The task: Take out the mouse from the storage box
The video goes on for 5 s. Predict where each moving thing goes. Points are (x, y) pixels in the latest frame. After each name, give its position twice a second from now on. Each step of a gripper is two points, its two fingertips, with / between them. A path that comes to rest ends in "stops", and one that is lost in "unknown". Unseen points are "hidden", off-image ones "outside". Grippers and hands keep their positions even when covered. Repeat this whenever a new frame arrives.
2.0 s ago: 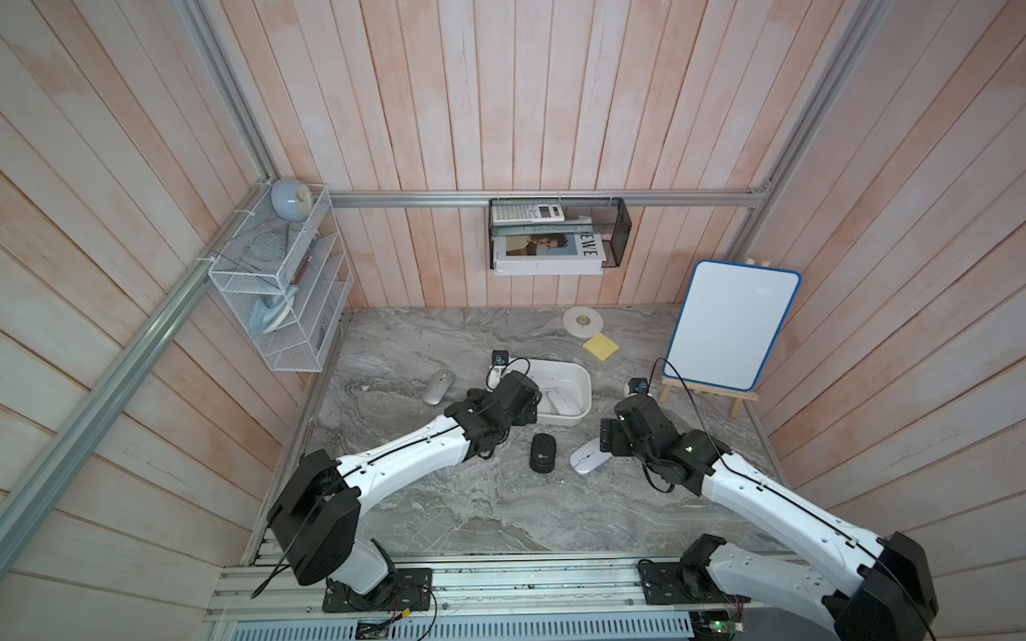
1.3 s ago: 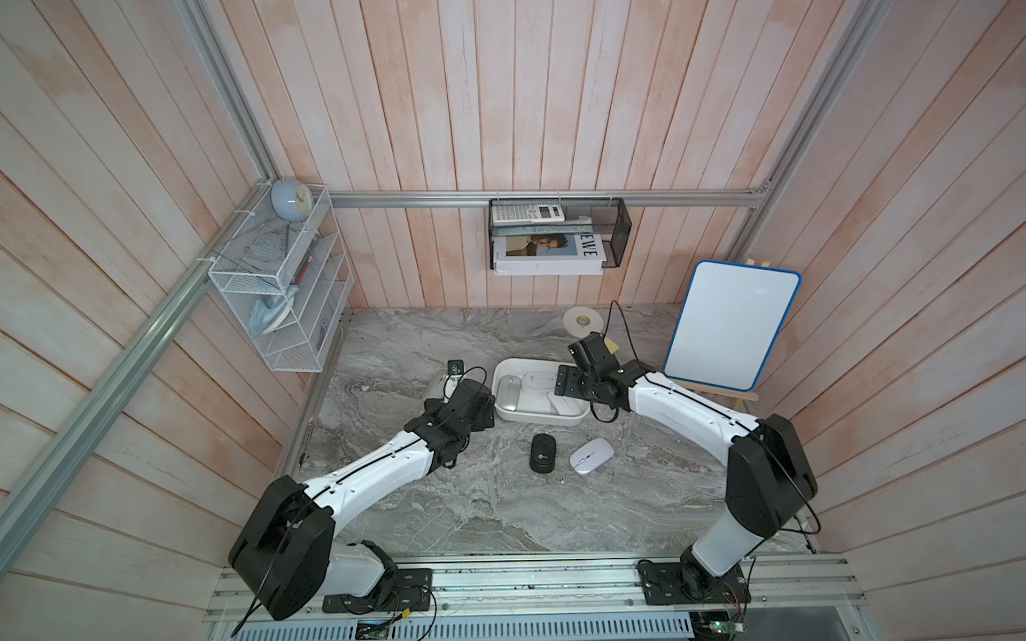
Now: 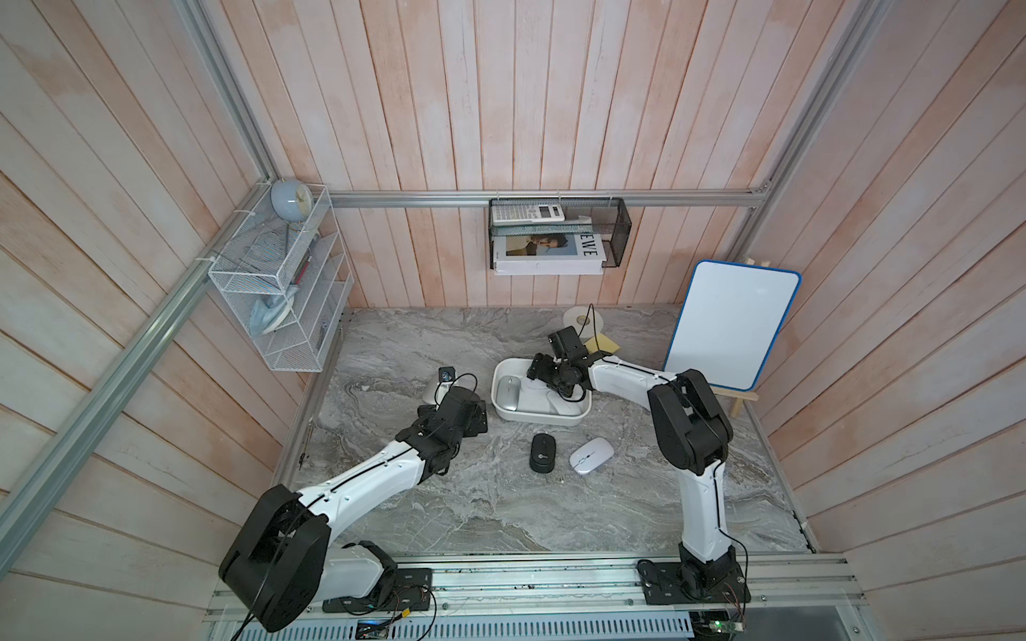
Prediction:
small white mouse: (535, 394) (536, 394) (544, 391) (548, 400) (517, 439) (503, 462) stops
robot's left gripper: (438, 408)/(478, 406) (437, 408)/(478, 406) (437, 410)/(477, 407) (430, 403)/(472, 399) (419, 399)/(462, 392) (417, 403)/(459, 396) (415, 404)/(458, 397) (415, 404)/(458, 397) (453, 386)/(493, 387) (500, 369)/(537, 377) (502, 383)/(536, 387)
robot's right gripper: (526, 373)/(551, 385) (531, 378)/(543, 384) (537, 373)/(545, 377) (537, 384)/(546, 387) (502, 422)/(511, 423) (488, 449)/(497, 449) (486, 450)/(498, 449) (491, 449)/(515, 446) (521, 424)/(551, 415) (561, 426)/(594, 419) (575, 428)/(608, 423)

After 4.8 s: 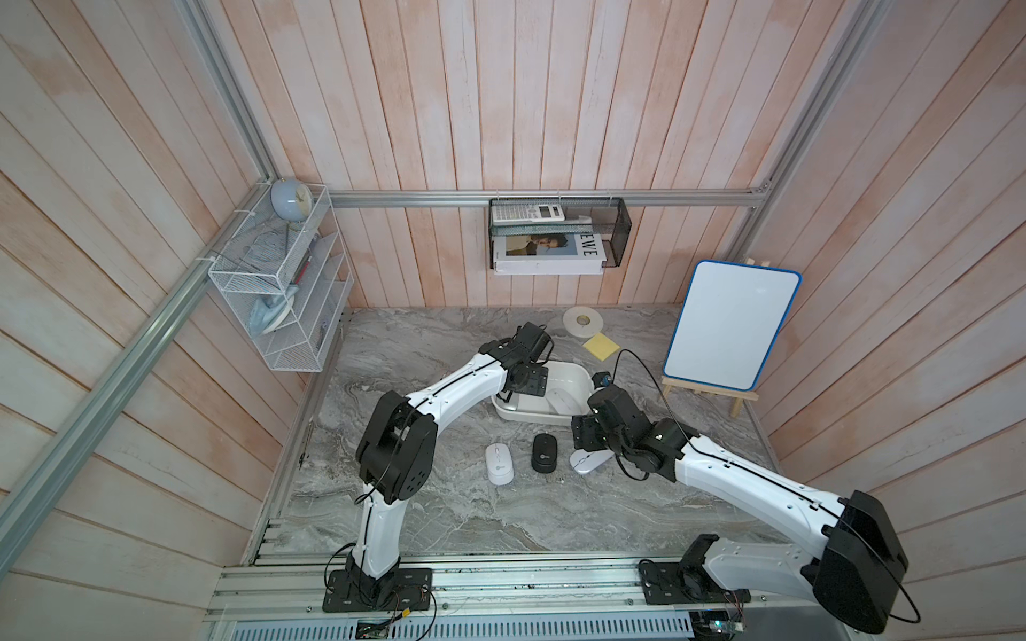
silver mouse: (508, 393) (508, 393) (510, 393) (513, 394) (514, 394) (517, 394) (522, 383) (507, 374) (477, 390) (462, 406) (464, 413)
robot's left gripper: (502, 379)/(537, 384) (502, 385)/(534, 388) (517, 388)/(547, 391) (504, 381)/(534, 385) (504, 387)/(534, 390) (510, 391)/(531, 394) (512, 381)/(534, 384) (490, 360)/(514, 361) (448, 386)/(471, 385) (453, 404)/(475, 402) (455, 411)/(477, 409)

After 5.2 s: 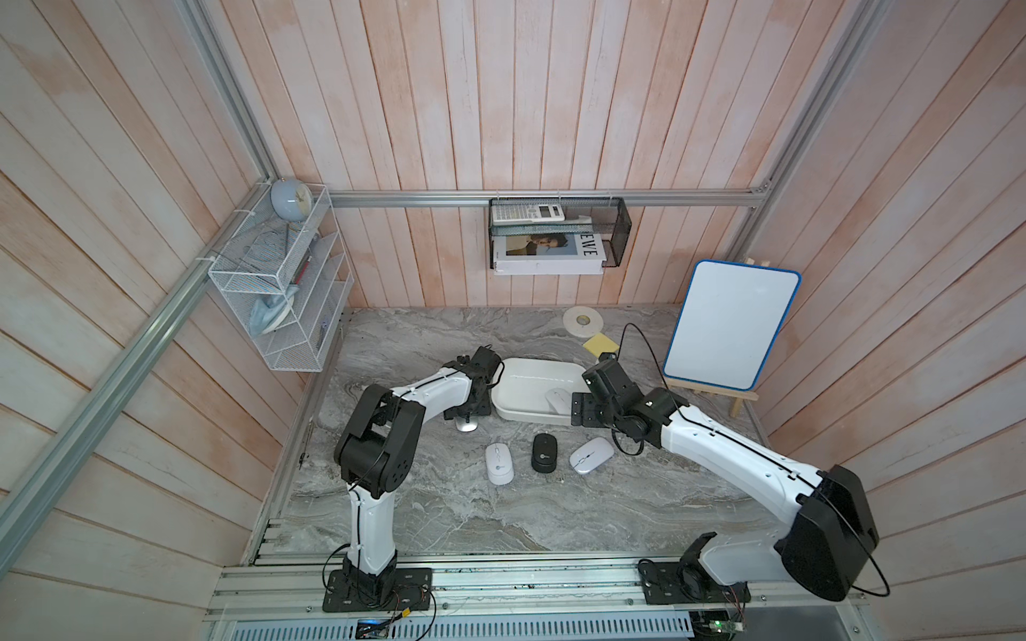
robot's right gripper: (575, 407)/(613, 408) (550, 389)/(586, 391) (538, 400)/(572, 402) (533, 397)/(565, 399) (538, 397)/(572, 398) (538, 409)/(570, 410) (526, 395)/(558, 396) (526, 411)/(559, 407) (529, 410)/(555, 406) (534, 408)/(553, 405) (536, 402)/(549, 400)

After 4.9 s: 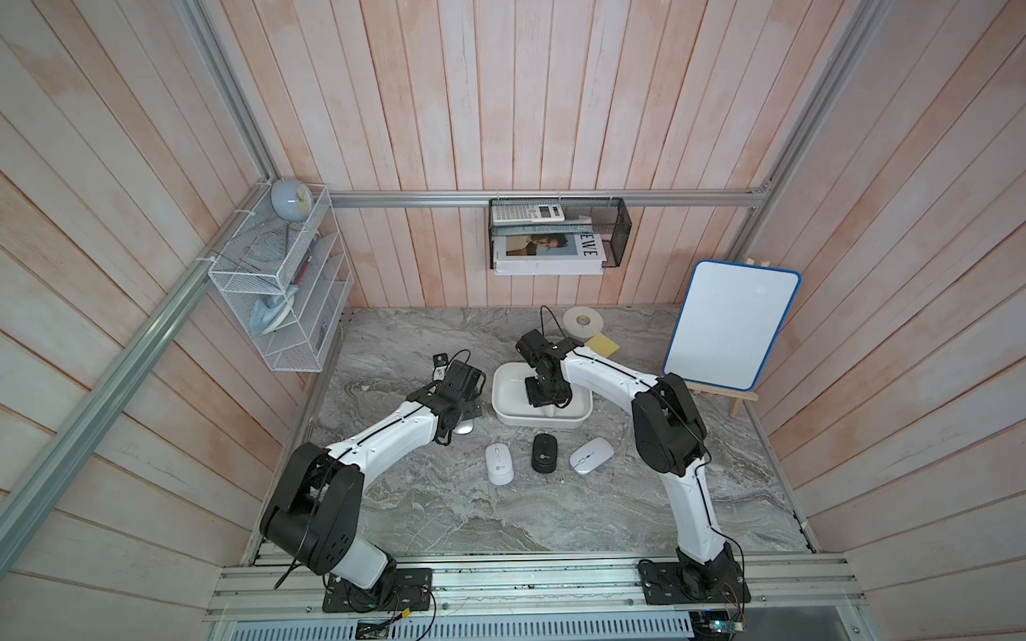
long white mouse: (548, 396) (555, 400) (559, 425) (555, 473) (546, 495) (544, 499) (551, 502) stops
robot's left gripper: (433, 408)/(469, 400) (429, 404)/(466, 396) (419, 404)/(457, 394) (420, 408)/(458, 397) (419, 408)/(457, 396) (418, 412)/(456, 400) (417, 411)/(456, 400) (416, 413)/(455, 401) (417, 412)/(456, 401) (418, 407)/(459, 395) (408, 405)/(450, 393)
robot's right gripper: (536, 403)/(549, 401) (538, 387)/(551, 385) (543, 422)/(557, 420) (547, 483)/(560, 480) (529, 499)/(542, 496) (526, 504)/(539, 502) (536, 503)/(553, 504) (542, 501)/(567, 504) (555, 486)/(588, 487) (583, 433)/(621, 434) (613, 420)/(656, 425)

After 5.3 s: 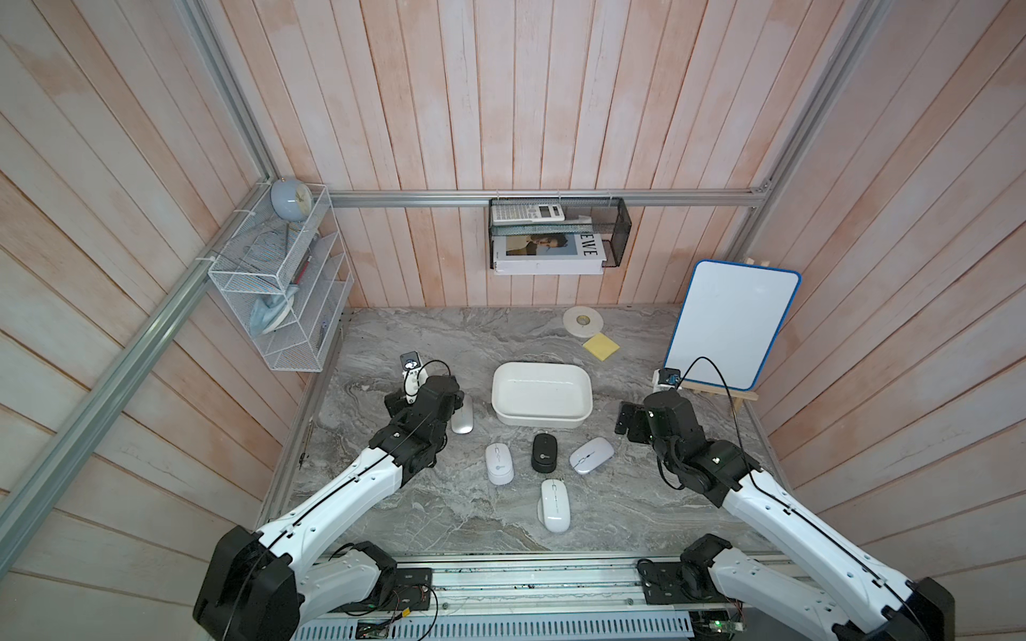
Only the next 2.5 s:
robot's left gripper: (401, 390)/(444, 378) (386, 372)/(427, 361) (366, 380)/(406, 368) (364, 392)/(405, 382) (355, 404)/(394, 392) (356, 397)/(394, 384)
robot's right gripper: (621, 405)/(664, 411) (639, 392)/(682, 400) (646, 382)/(690, 391) (647, 384)/(692, 393) (646, 389)/(690, 395) (659, 392)/(701, 400)

